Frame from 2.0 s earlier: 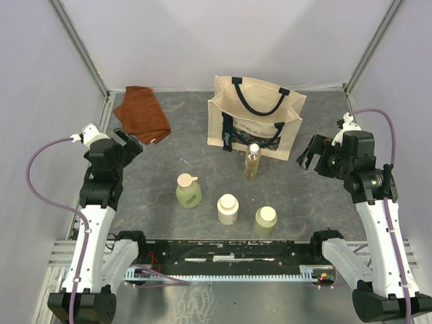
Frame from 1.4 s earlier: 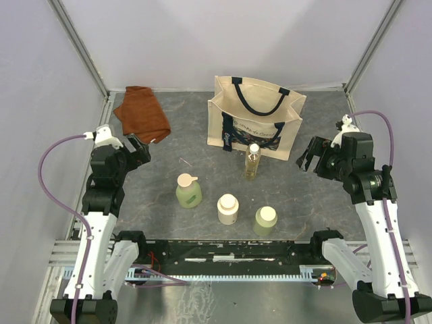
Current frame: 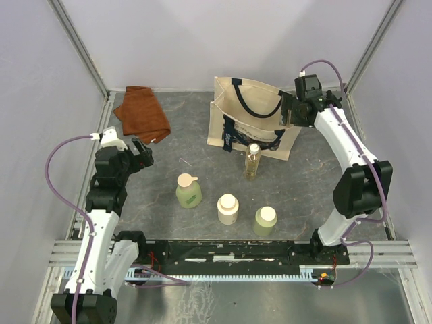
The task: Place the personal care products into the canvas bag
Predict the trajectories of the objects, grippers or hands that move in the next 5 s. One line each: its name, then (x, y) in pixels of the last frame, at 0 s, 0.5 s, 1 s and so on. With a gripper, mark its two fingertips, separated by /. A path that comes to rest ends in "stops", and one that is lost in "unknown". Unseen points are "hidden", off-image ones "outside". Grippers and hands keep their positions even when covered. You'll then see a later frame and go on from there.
canvas bag with navy handles: (254, 118) (268, 127) (283, 139) (294, 150) (297, 149) (300, 149) (301, 149) stops
robot's left gripper: (129, 157)/(150, 150) (130, 157)/(152, 150) (139, 157)/(160, 152) (154, 155)/(174, 153) (163, 156)/(184, 156) (161, 158)/(183, 157) stops
robot's right gripper: (287, 123)/(310, 125) (308, 142)/(334, 142) (323, 168)/(352, 170) (327, 166)/(357, 169) (299, 135)/(329, 135) (243, 146)/(269, 139) (231, 159)/(255, 154) (241, 163)/(264, 159) (240, 158)/(261, 154) (243, 157)/(257, 154) (245, 164)/(259, 161)

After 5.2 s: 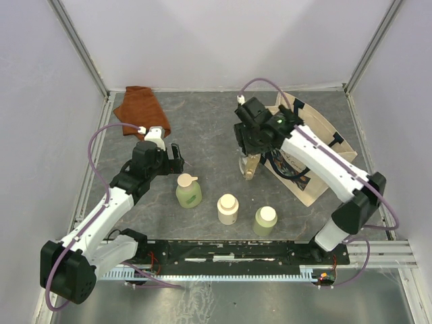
clear bottle of yellow liquid: (252, 162) (263, 126) (280, 115) (284, 119) (284, 126) (285, 133) (284, 137) (283, 142) hidden (283, 142) (283, 142)
robot's right gripper: (243, 154)/(258, 151) (253, 112)/(269, 108) (277, 95)/(294, 94) (286, 107)/(302, 108) (281, 119)/(296, 120) (279, 129)/(292, 130) (276, 132)/(289, 133) (274, 123)/(296, 123) (268, 133)/(292, 129) (259, 187)/(281, 176) (257, 218)/(278, 205)

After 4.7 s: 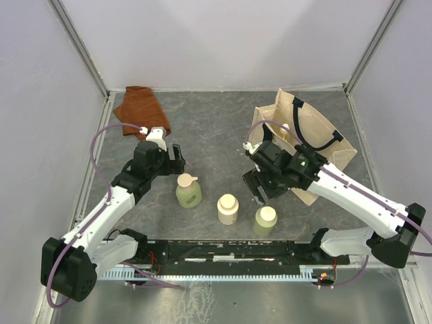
clear bottle of yellow liquid: (283, 142) (283, 142) (283, 142) (283, 142) hidden (283, 142) (282, 141) (280, 140) (275, 138) stops
green bottle with cream cap: (265, 221) (265, 221) (265, 221) (267, 214) (255, 162) (271, 120) (296, 127) (298, 138) (293, 140) (292, 142) (294, 148)
robot's right gripper: (257, 201)/(278, 188) (254, 223)/(274, 210) (254, 223)/(271, 213) (260, 220)/(277, 211) (238, 166)/(258, 156) (259, 111)/(282, 105) (290, 117)/(312, 116) (286, 136)/(306, 136) (281, 137)/(299, 136) (279, 141)/(298, 140) (278, 136)/(300, 135)

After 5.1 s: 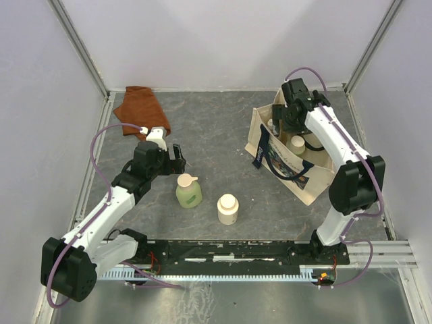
cream white bottle: (227, 209) (227, 209) (227, 209) (227, 209) (227, 209) (235, 202) (244, 194) hidden hidden hidden (304, 148)
robot's left gripper: (164, 161)/(185, 161) (164, 161)/(185, 161) (163, 162)/(184, 162) (163, 162)/(184, 162) (163, 151)/(185, 151) (166, 147)/(187, 147) (187, 126)/(208, 128) (234, 99)/(253, 106) (256, 106)/(275, 115) (262, 118)/(262, 118) (254, 121)/(254, 121)
robot's right gripper: (278, 135)/(300, 134) (261, 122)/(288, 117) (223, 172)/(246, 158) (219, 200)/(240, 186) (220, 217)/(239, 204) (222, 216)/(238, 205) (236, 202)/(255, 192) (252, 174)/(275, 166) (272, 172)/(296, 165) (286, 145)/(313, 142) (297, 137)/(321, 137)

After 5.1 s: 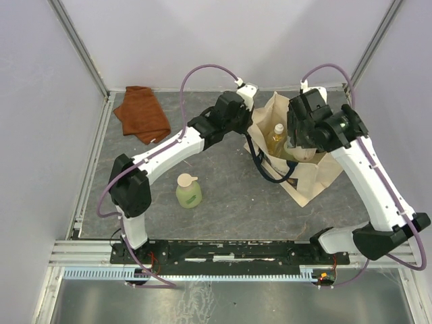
canvas bag with navy handles: (294, 148) (286, 149) stops
clear bottle of yellow liquid: (275, 142) (266, 143) stops
green bottle with cream cap: (290, 151) (281, 153) stops
cream white bottle: (304, 148) (301, 155) (298, 159) (297, 159) hidden (294, 166) stops
robot's left gripper: (251, 122)/(251, 122) (242, 124)/(242, 124) (241, 125)/(241, 125) (241, 125)/(241, 125) (241, 125)/(241, 125) (241, 125)/(241, 125) (244, 125)/(244, 125) (243, 125)/(243, 125) (241, 126)/(241, 126) stops
robot's right gripper: (295, 141)/(319, 140) (295, 152)/(317, 152) (287, 158)/(307, 158) (283, 164)/(303, 164) (282, 167)/(301, 167) (287, 138)/(313, 139) (271, 161)/(297, 155) (219, 189)/(240, 174) (195, 201)/(212, 184) (183, 202)/(200, 184) (181, 201)/(196, 183)

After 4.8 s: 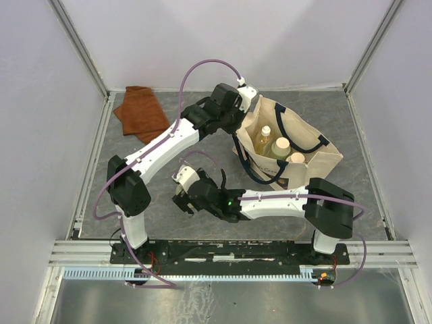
green pump bottle: (188, 192) (187, 192) (186, 193) (184, 195) (203, 198) (222, 200) hidden (230, 200) (230, 200) (229, 200) (245, 197)
robot's right gripper: (182, 202)/(198, 184) (178, 199)/(194, 182) (170, 192)/(189, 176) (173, 190)/(182, 181) (196, 193)/(206, 185) (221, 194)/(232, 187) (229, 208)/(247, 196) (232, 203)/(250, 185) (226, 203)/(239, 182) (221, 203)/(229, 189) (237, 202)/(246, 190)

